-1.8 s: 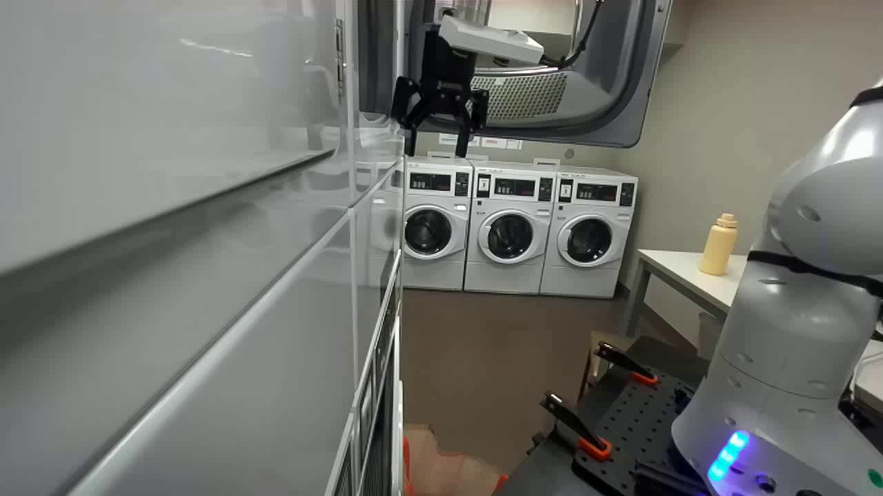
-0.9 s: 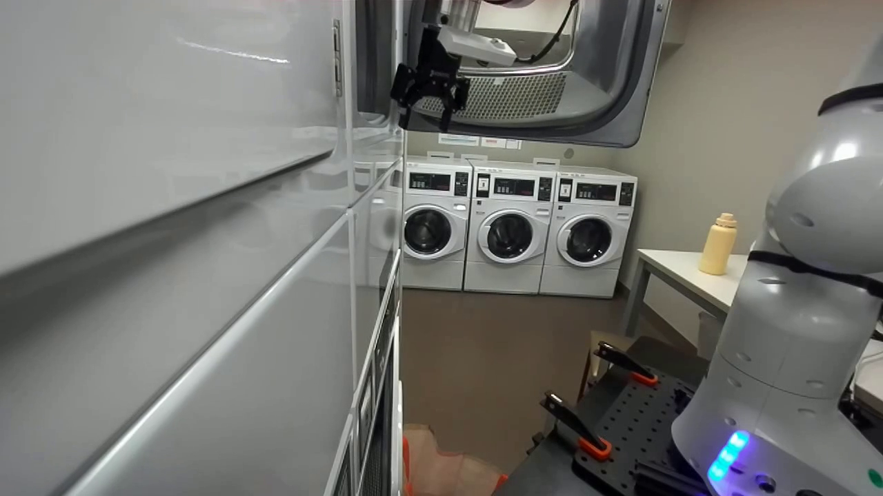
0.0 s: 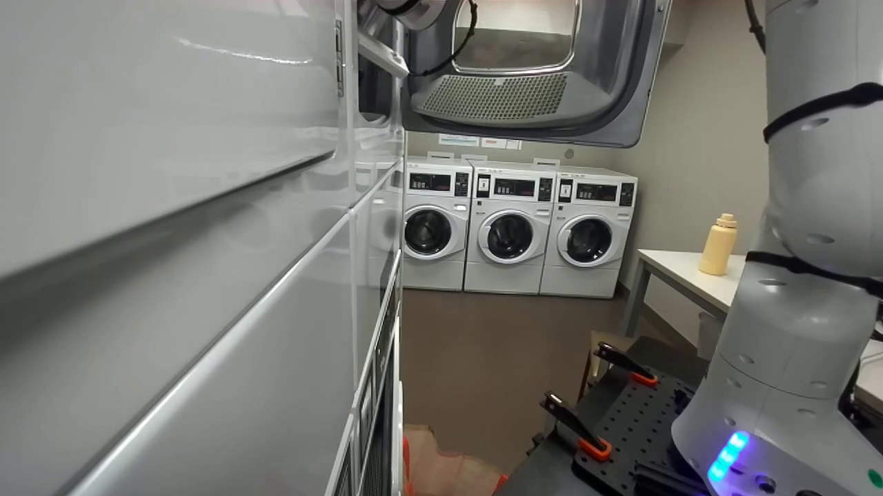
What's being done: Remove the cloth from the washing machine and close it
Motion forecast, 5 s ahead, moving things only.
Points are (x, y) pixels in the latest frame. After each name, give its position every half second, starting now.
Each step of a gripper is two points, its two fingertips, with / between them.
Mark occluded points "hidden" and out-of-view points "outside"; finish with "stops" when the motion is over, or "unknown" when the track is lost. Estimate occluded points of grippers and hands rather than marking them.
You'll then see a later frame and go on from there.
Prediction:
grey-beige cloth: hidden hidden hidden hidden hidden (371, 78) (399, 87) (429, 103) (468, 154) (493, 226) (473, 295)
gripper: (328, 107)/(292, 93) (301, 144)/(270, 136) (291, 146)/(281, 144) (294, 136)/(291, 135) (318, 82)/(315, 81) (380, 69)/(377, 68) (458, 54)/(456, 53) (523, 104)/(521, 104) (595, 176)/(594, 177) (639, 205)/(639, 207) (565, 246)/(564, 248)

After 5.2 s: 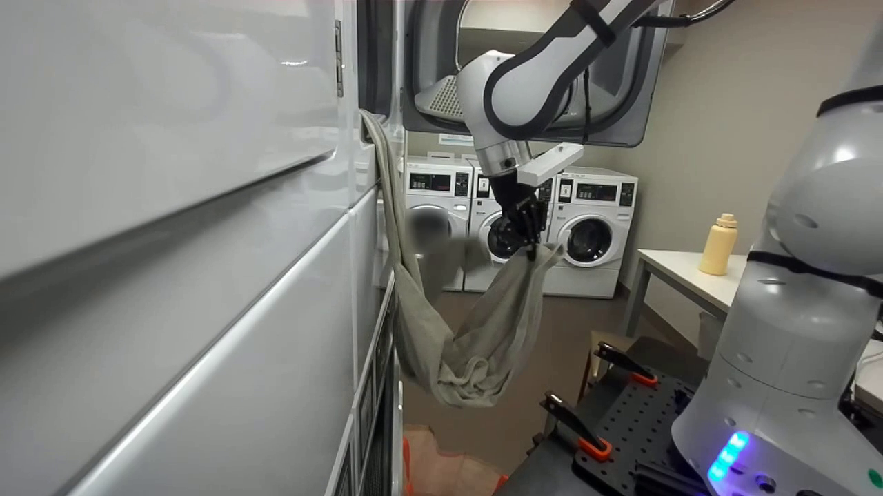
grey-beige cloth: (459, 320) (481, 404) (467, 401) (476, 395) (488, 391) (475, 395) (458, 401) (441, 425) (424, 457) (415, 474) (415, 474)
gripper: (535, 258)/(533, 259) (507, 255)/(504, 256) (503, 246)/(500, 247) (502, 252)/(499, 253) (510, 249)/(506, 250) (500, 236)/(497, 236) (476, 225)/(473, 225) (469, 227)/(444, 227) (459, 204)/(422, 203) (452, 160)/(412, 161) (503, 101)/(461, 110)

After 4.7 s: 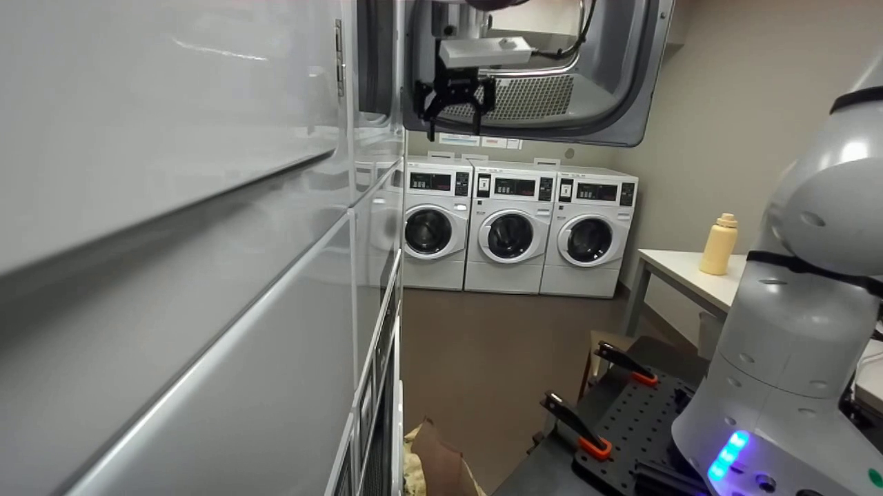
gripper: (474, 131)/(433, 137) (522, 75)/(477, 89) (551, 33)/(505, 49) outside/(522, 5) outside outside outside outside outside outside outside

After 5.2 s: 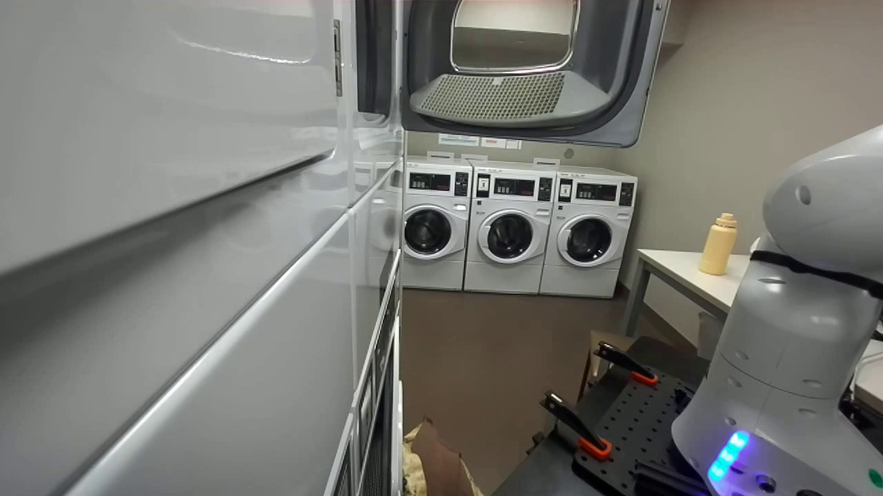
grey washing machine door with window: (531, 39) (531, 39) (531, 39) (525, 39) (492, 38) (457, 37) (417, 36) (402, 36) (392, 36) (385, 36) (383, 36)

